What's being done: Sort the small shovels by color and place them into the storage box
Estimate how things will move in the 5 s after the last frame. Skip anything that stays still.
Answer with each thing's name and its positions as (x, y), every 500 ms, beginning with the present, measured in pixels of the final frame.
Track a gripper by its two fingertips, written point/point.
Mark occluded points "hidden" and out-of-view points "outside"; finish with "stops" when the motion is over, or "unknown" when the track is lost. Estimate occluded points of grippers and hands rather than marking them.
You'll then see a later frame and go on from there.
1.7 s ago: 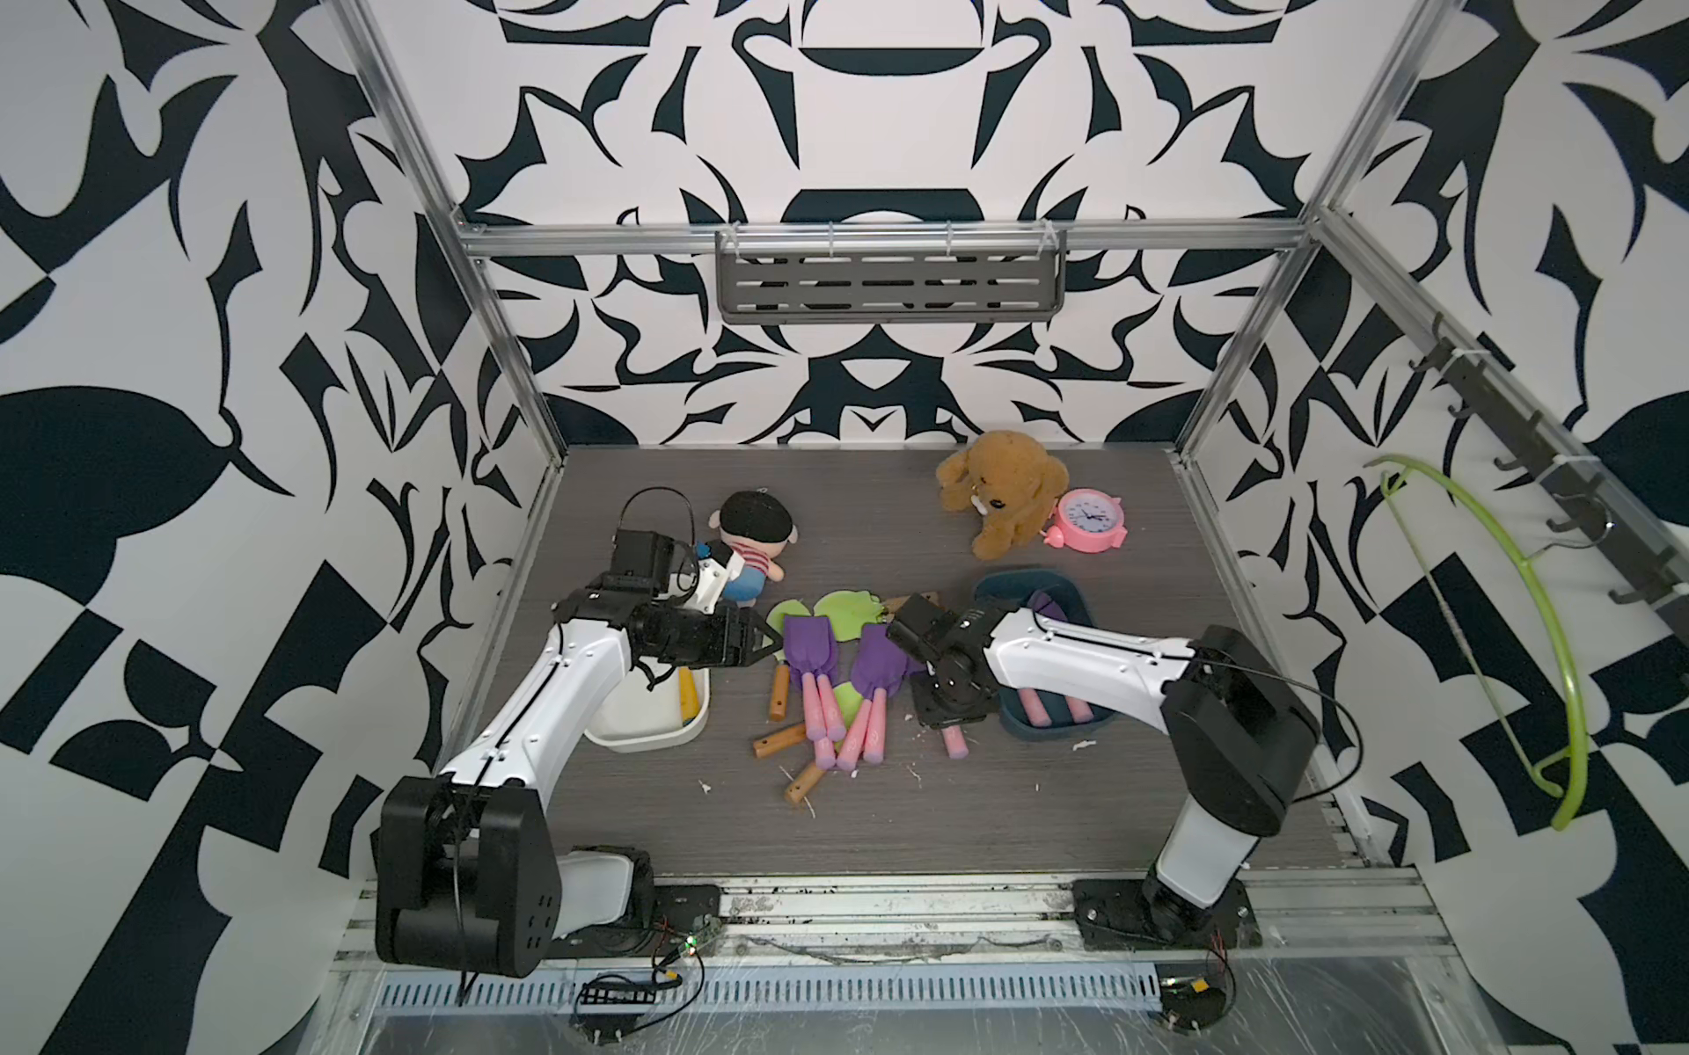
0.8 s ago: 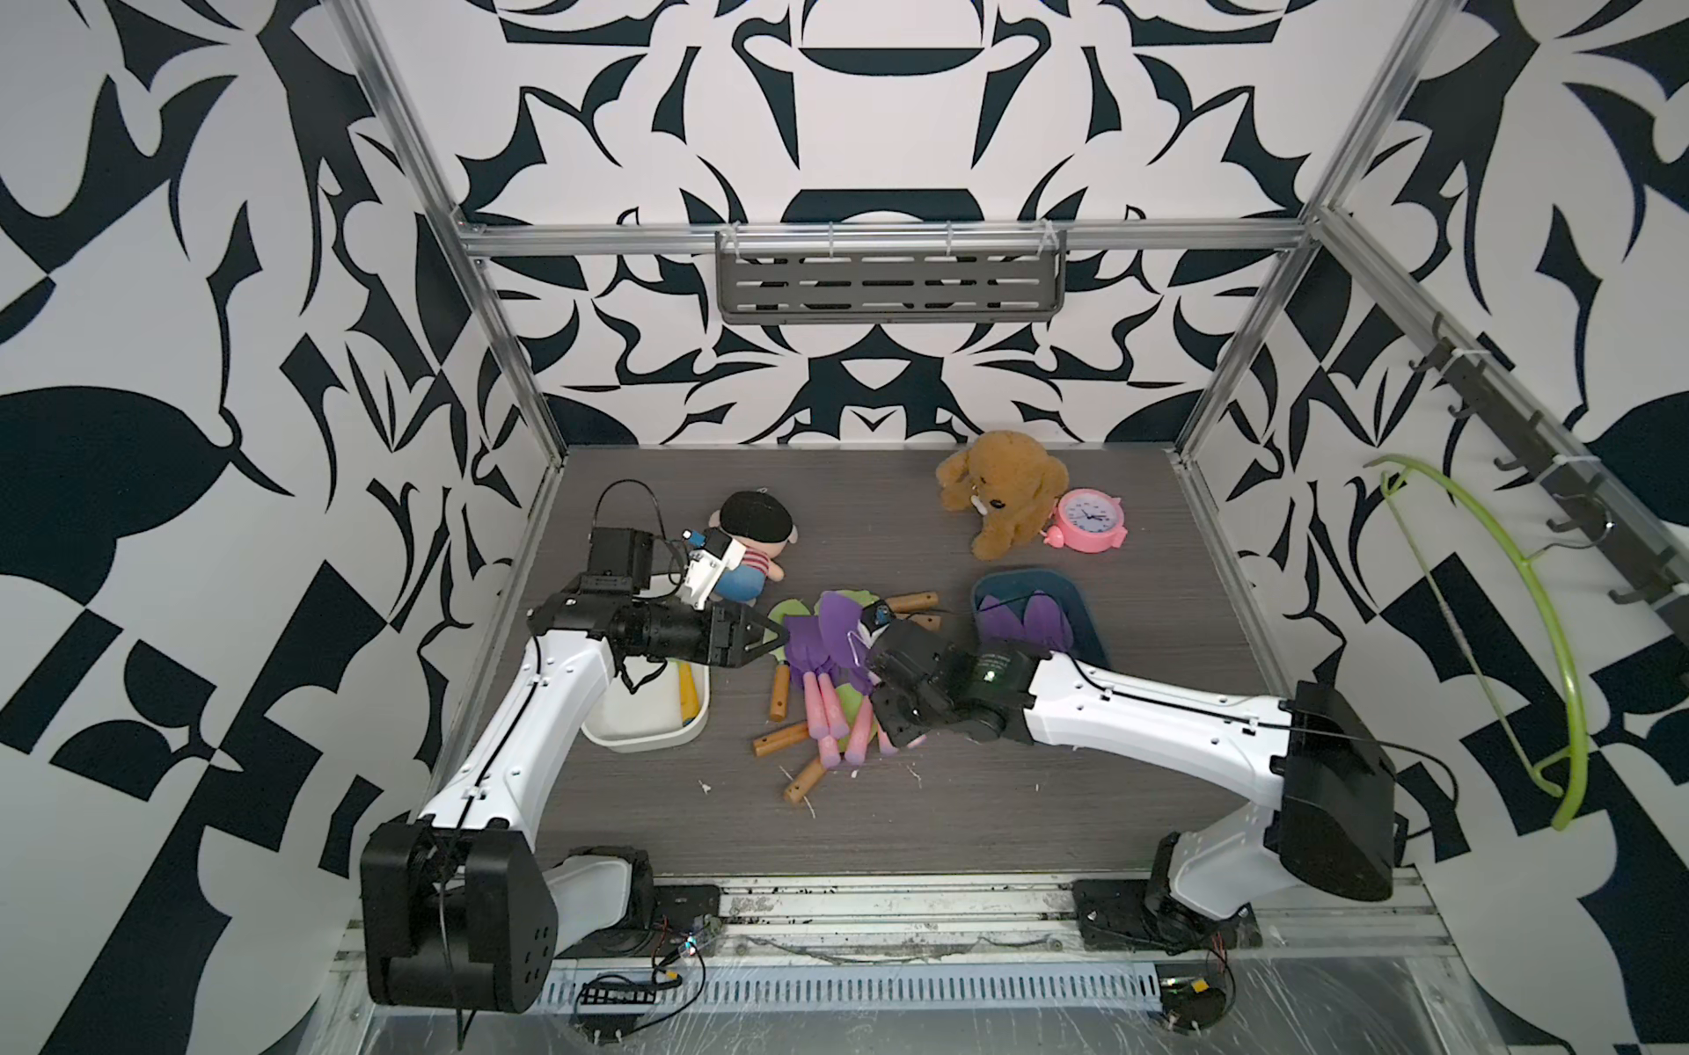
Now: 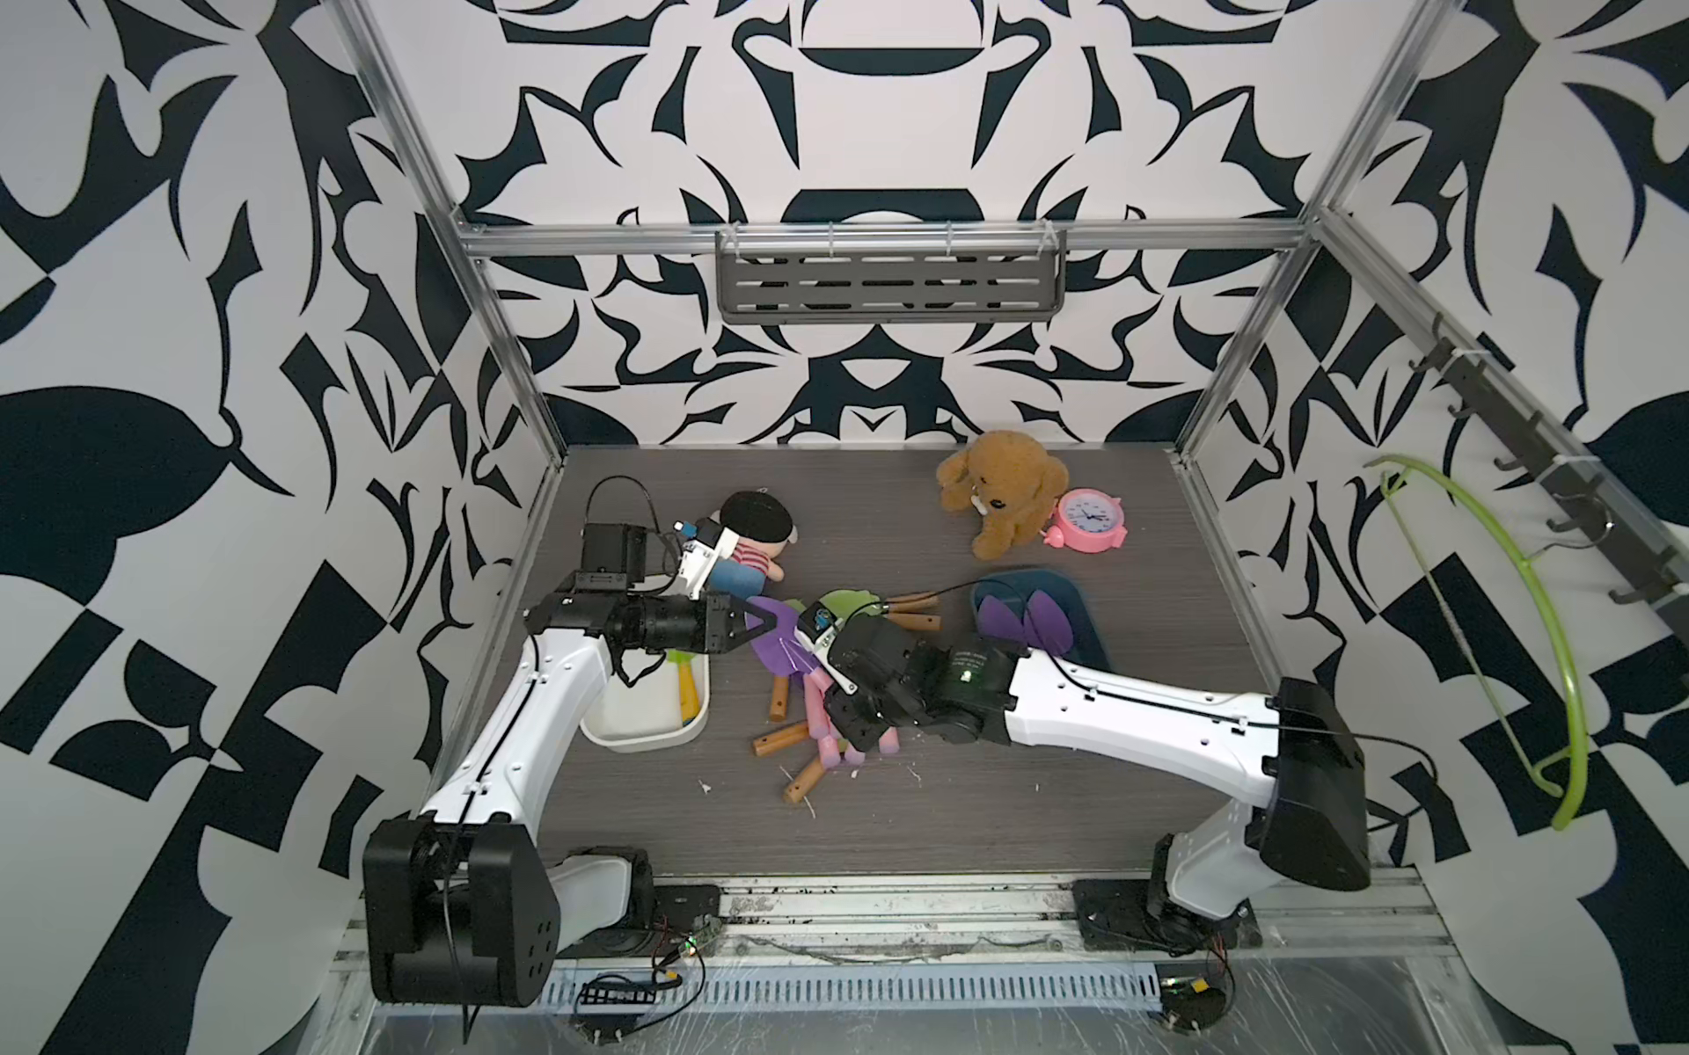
purple pointed shovel with pink handle: (805, 662) (802, 660) (800, 657) (830, 648) (921, 631) (1035, 615) (1042, 641) (1037, 650) stops
robot's left gripper: (774, 624)/(775, 624) (774, 626)/(775, 626) (759, 627)/(776, 623) (728, 618)/(760, 615) (743, 591)/(779, 598) (791, 599)/(826, 613) (794, 626)/(830, 636) (791, 630)/(826, 640) (786, 628)/(822, 637) (783, 632)/(819, 640) (754, 629)/(794, 645)
robot's right gripper: (827, 696)/(839, 685) (814, 689)/(828, 672) (821, 679)/(830, 667) (818, 669)/(829, 659) (920, 630)/(933, 624) (1023, 629)/(1036, 627) (1034, 659)/(1047, 658) (1024, 670)/(1037, 668) (1026, 666)/(1045, 663) (1029, 662)/(1047, 659) (1003, 632)/(1021, 630)

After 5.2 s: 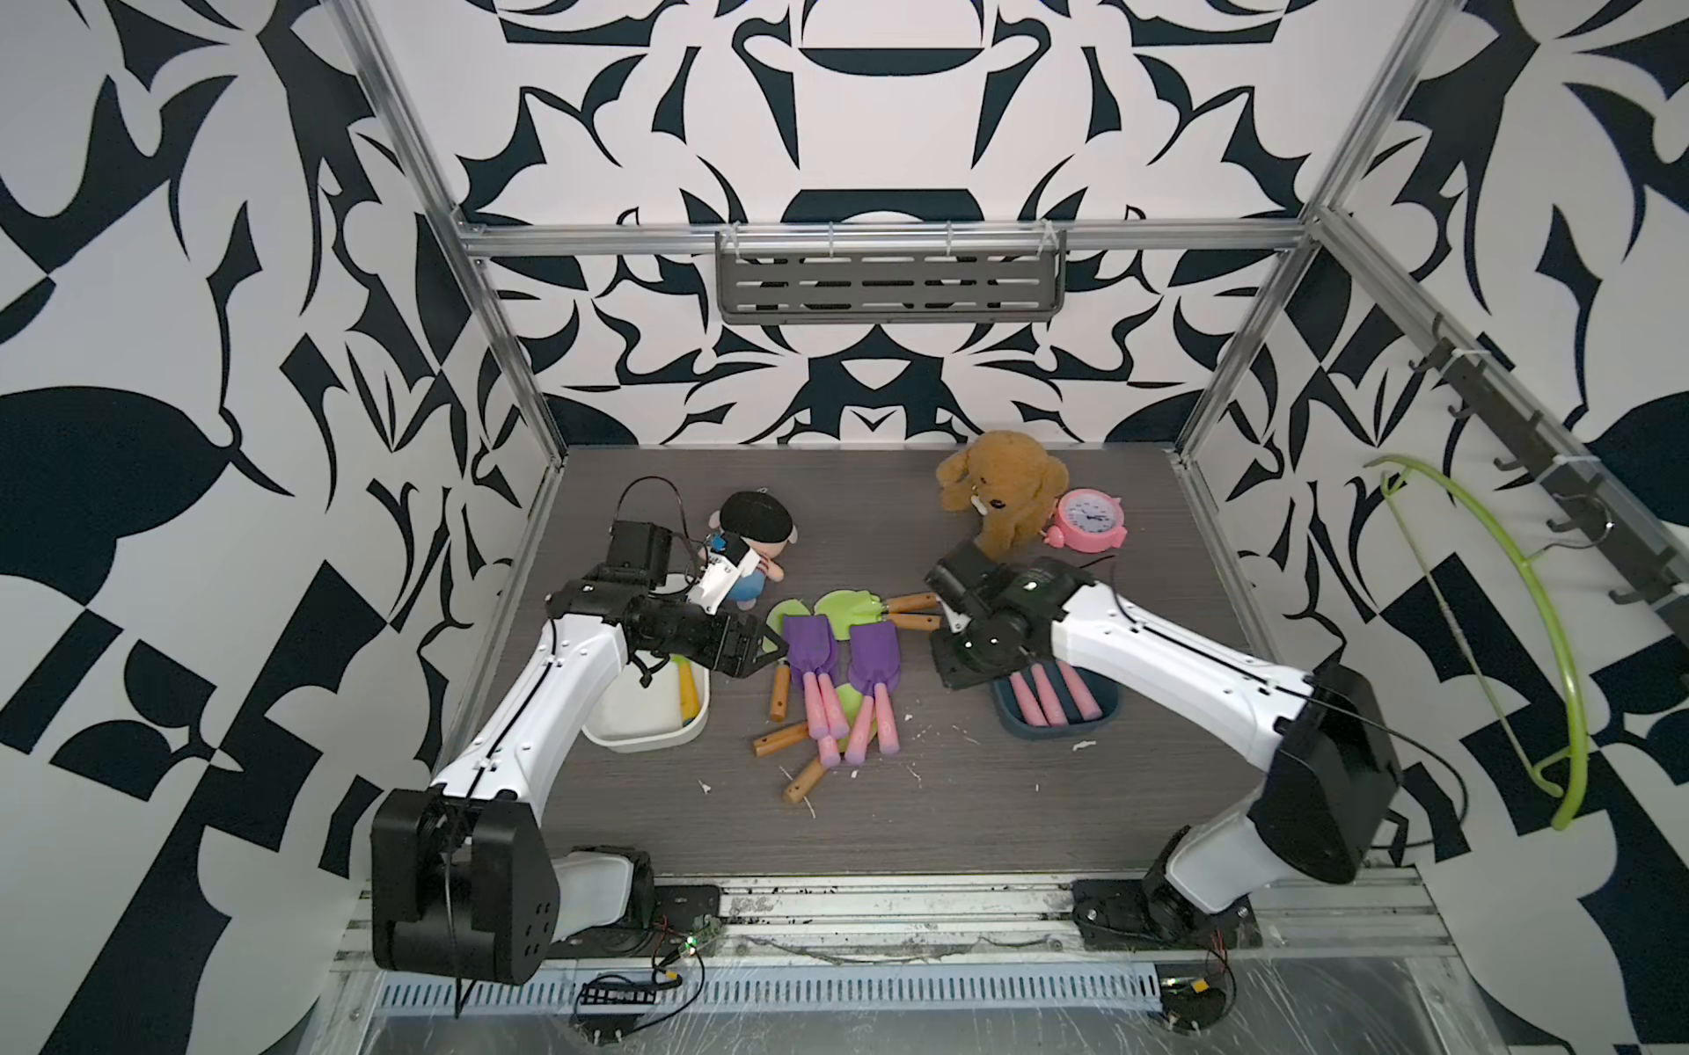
purple square shovel with pink handle: (876, 688) (876, 688) (883, 674) (889, 660) (928, 637) (1012, 628) (1022, 646) stops
robot's right gripper: (943, 667)/(961, 664) (883, 719)/(905, 715) (871, 723)/(892, 719) (877, 720)/(892, 717) (917, 687)/(932, 684) (1035, 656)/(1050, 656) (1032, 677)/(1046, 676) (1027, 688)/(1043, 687) (1029, 678)/(1050, 676) (1027, 682)/(1043, 682) (1012, 671)/(1029, 672)

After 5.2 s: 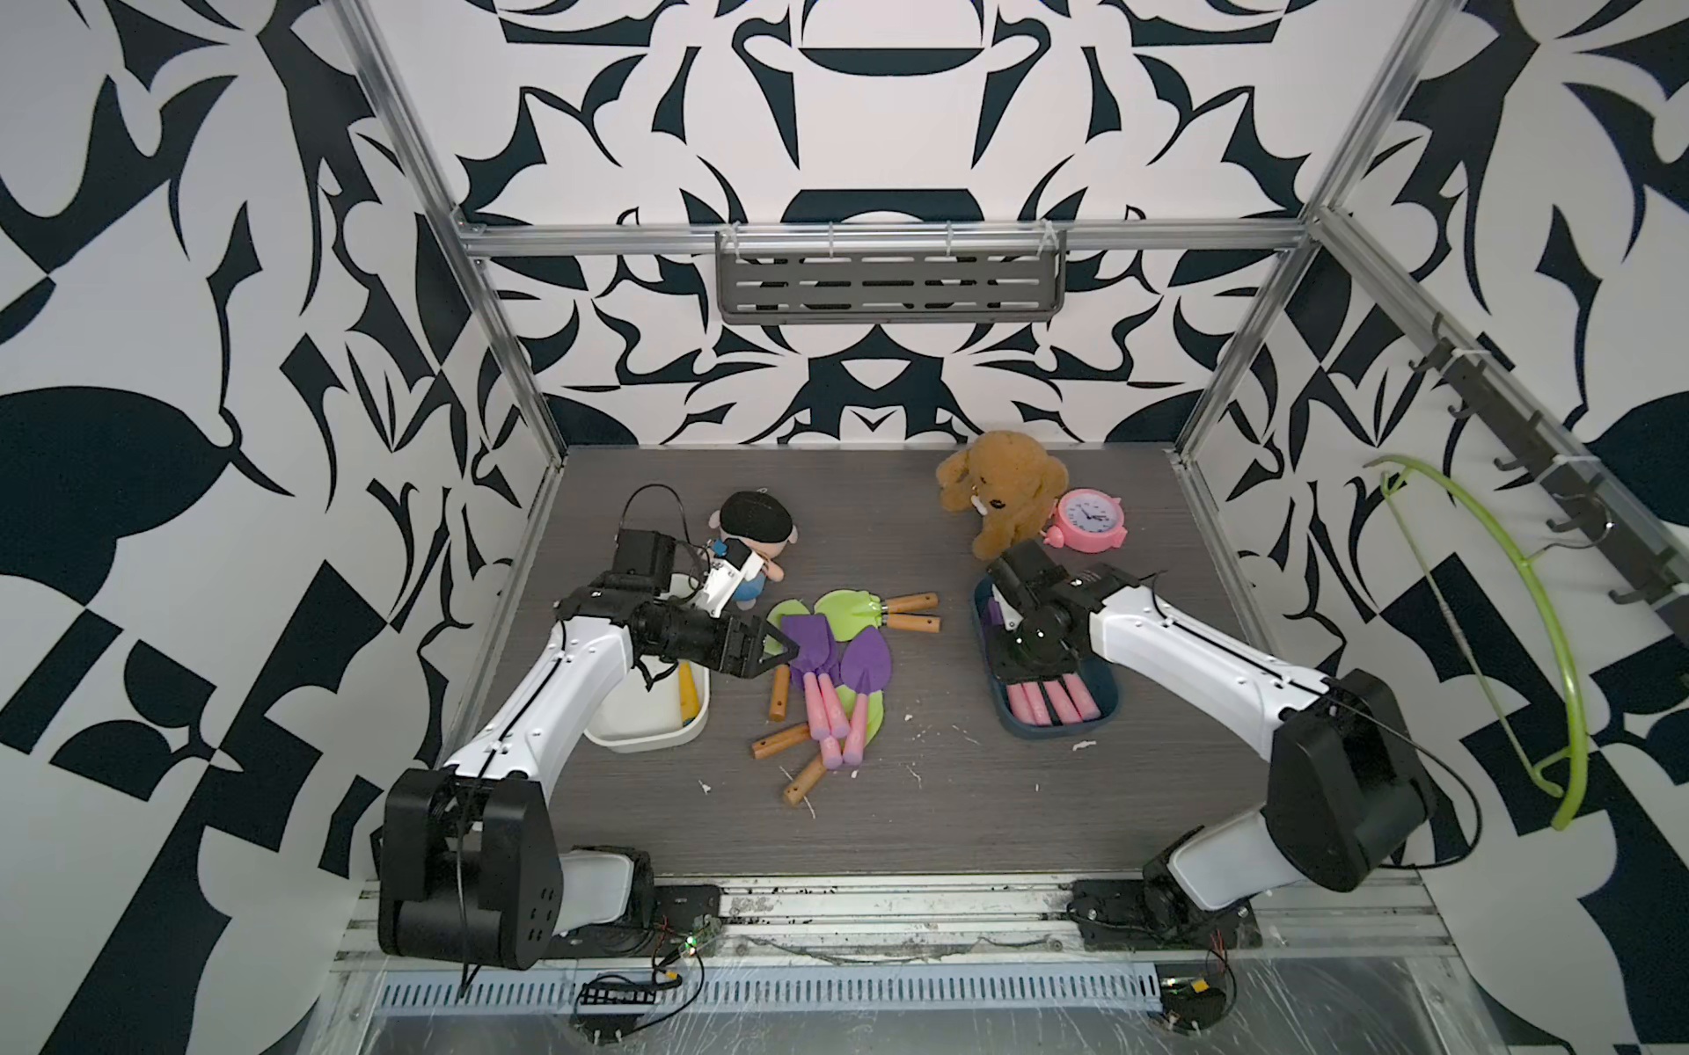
robot's right gripper: (994, 668)/(1012, 667) (936, 668)/(954, 665) (911, 685)/(930, 681) (895, 676)/(914, 672) (859, 696)/(878, 696) (847, 712)/(867, 712) (845, 706)/(866, 706) (846, 703)/(872, 703) (850, 702)/(876, 702) (864, 700)/(891, 698) (859, 693)/(888, 691)

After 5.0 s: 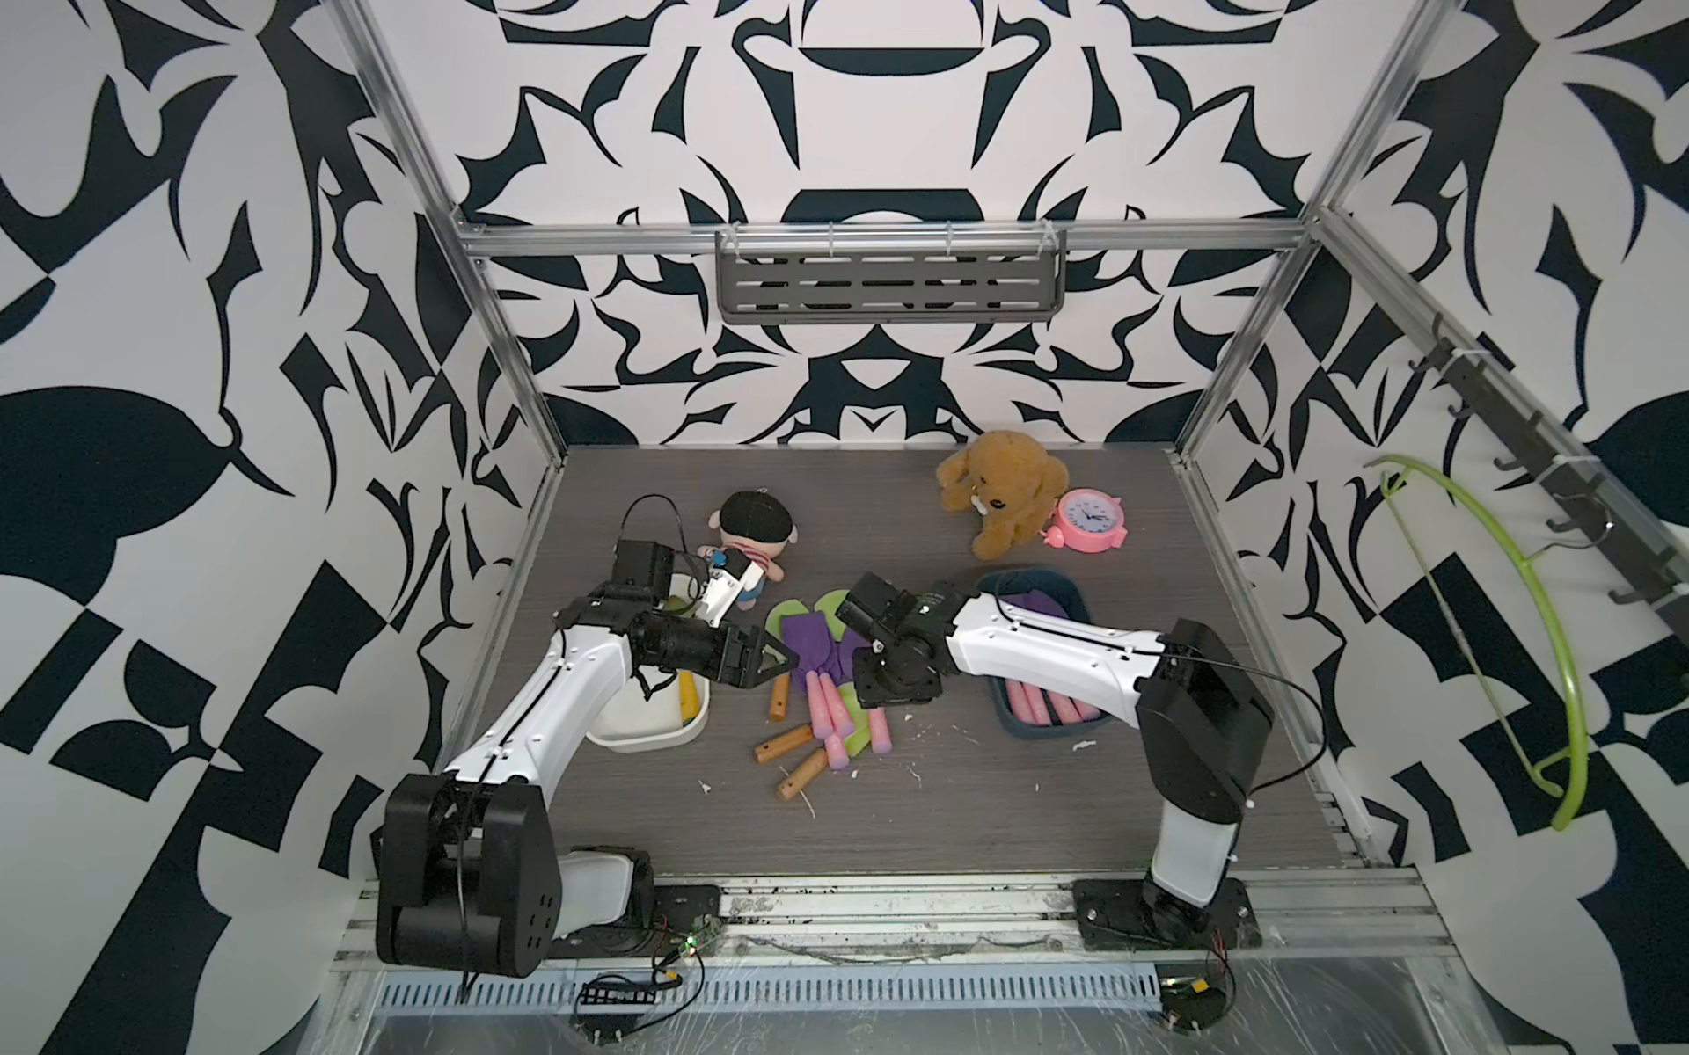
robot's left gripper: (760, 650)/(796, 661) (762, 654)/(797, 664) (761, 655)/(797, 665) (761, 655)/(797, 665) (764, 655)/(798, 664) (774, 649)/(806, 658) (773, 649)/(806, 659) (772, 649)/(805, 659) (778, 650)/(809, 657) (806, 650)/(826, 644) (815, 639)/(816, 638)
robot's right gripper: (859, 693)/(888, 691) (855, 703)/(883, 701) (860, 707)/(878, 706) (862, 707)/(875, 706) (875, 696)/(887, 694) (874, 681)/(879, 679) (873, 723)/(898, 712) (875, 723)/(894, 716) (895, 704)/(909, 698) (868, 705)/(880, 695) (867, 701)/(879, 689)

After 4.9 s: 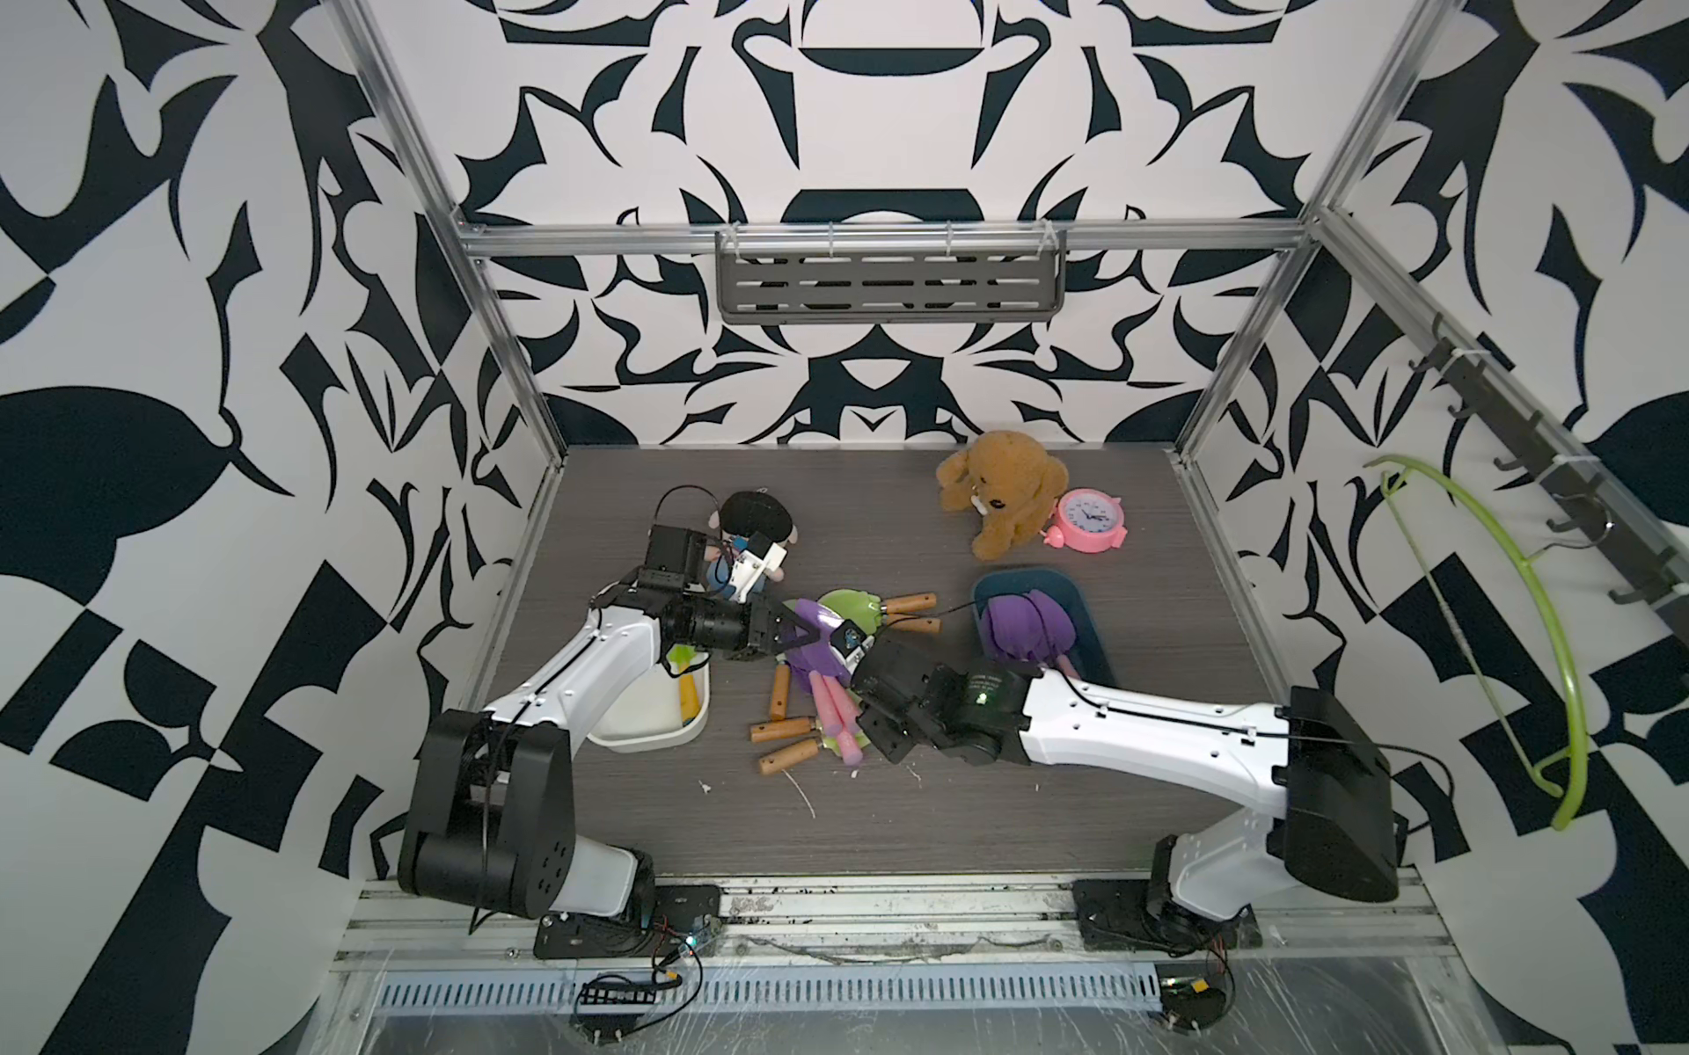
purple pointed shovel with pink handle: (847, 665) (839, 678) (844, 704) (855, 684) (980, 634) (1021, 641) (1024, 651) stops
robot's left gripper: (814, 639)/(820, 637) (811, 647)/(812, 647) (809, 651)/(810, 651) (809, 650)/(814, 650) (801, 641)/(822, 644) (798, 642)/(820, 646) (797, 643)/(819, 647) (797, 642)/(819, 647) (775, 644)/(801, 652) (740, 641)/(772, 659) (712, 632)/(749, 649)
robot's right gripper: (866, 703)/(878, 692) (846, 709)/(867, 689) (847, 714)/(868, 699) (849, 706)/(858, 700) (980, 633)/(991, 632) (1027, 658)/(1038, 658) (1023, 660)/(1044, 660) (1028, 660)/(1043, 660) (1028, 629)/(1047, 630) (902, 669)/(919, 666) (814, 703)/(834, 696)

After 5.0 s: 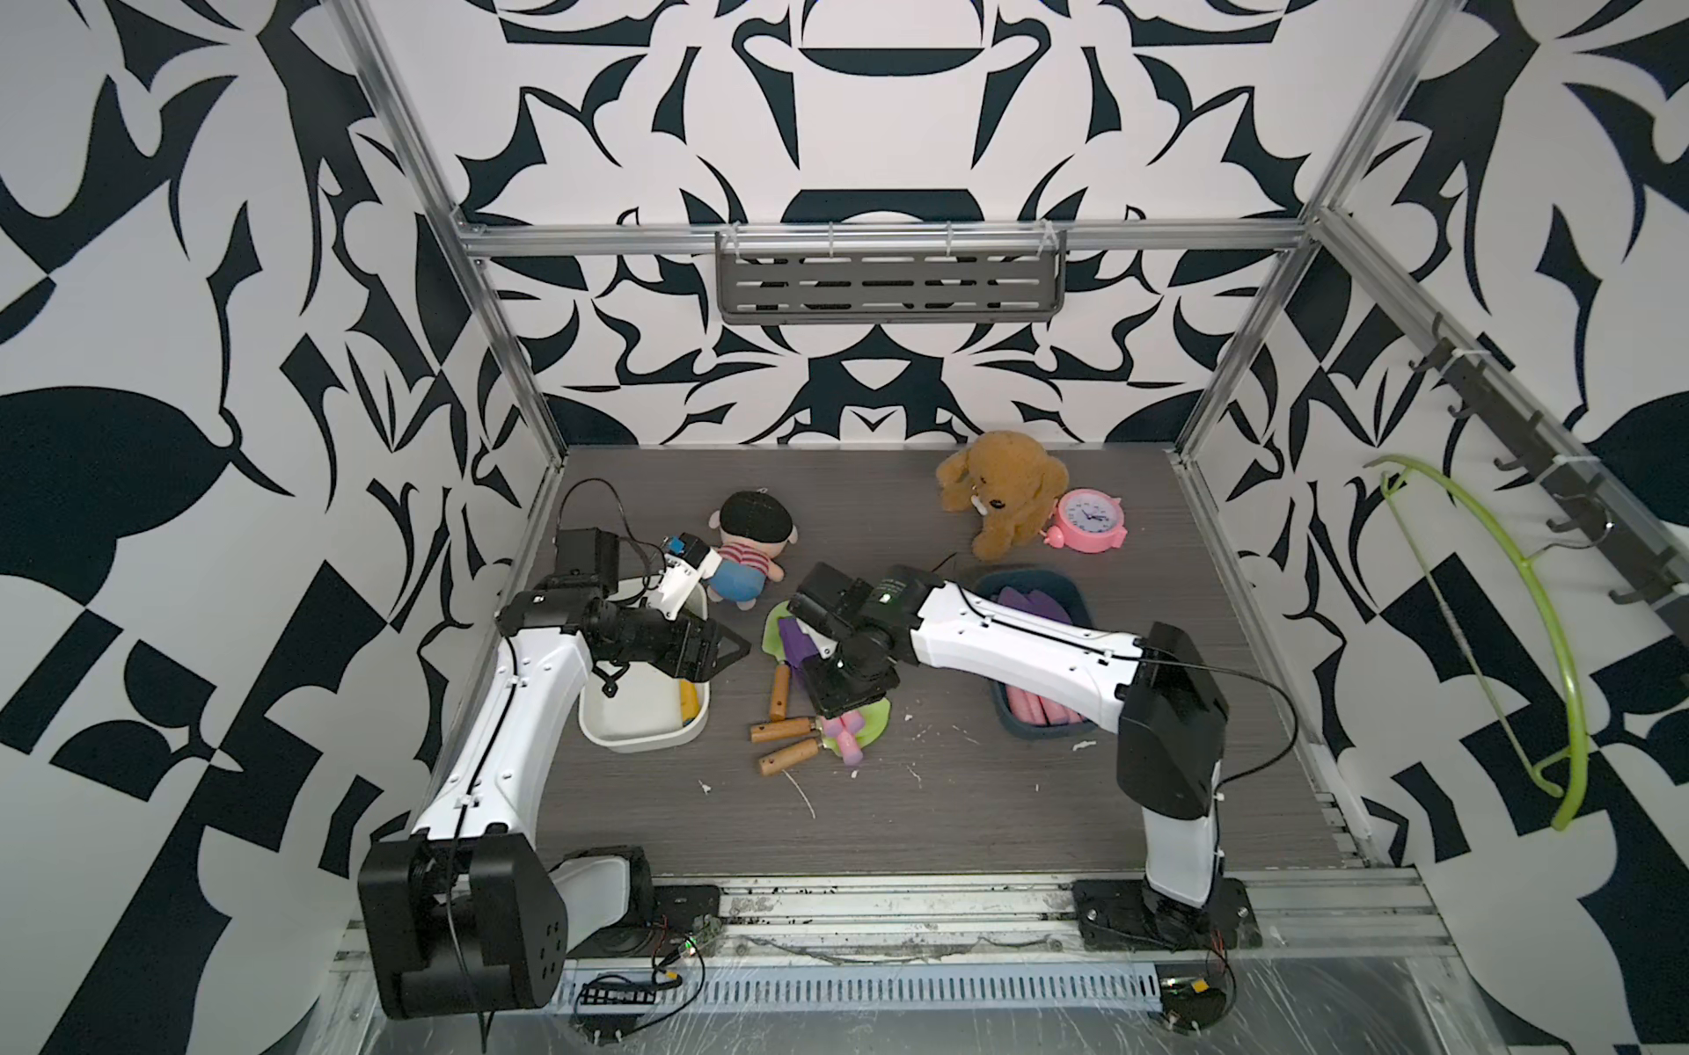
purple square shovel with pink handle: (815, 670) (815, 671) (816, 673) (820, 673) (821, 673) (814, 665) (805, 655) (796, 645) (808, 640) (817, 638) (842, 636)
robot's left gripper: (712, 632)/(749, 649) (711, 633)/(747, 648) (712, 634)/(748, 648) (712, 632)/(748, 646) (714, 635)/(749, 648) (732, 620)/(760, 624) (762, 621)/(777, 618) (769, 617)/(773, 616) (774, 614)/(776, 610) (781, 616)/(783, 612) (799, 608)/(817, 596)
robot's right gripper: (814, 703)/(834, 696) (815, 727)/(840, 719) (812, 724)/(836, 716) (811, 719)/(834, 711) (818, 718)/(834, 712) (833, 700)/(849, 692) (814, 710)/(828, 699) (811, 698)/(832, 680) (818, 657)/(840, 641) (810, 658)/(823, 648) (875, 637)/(888, 629)

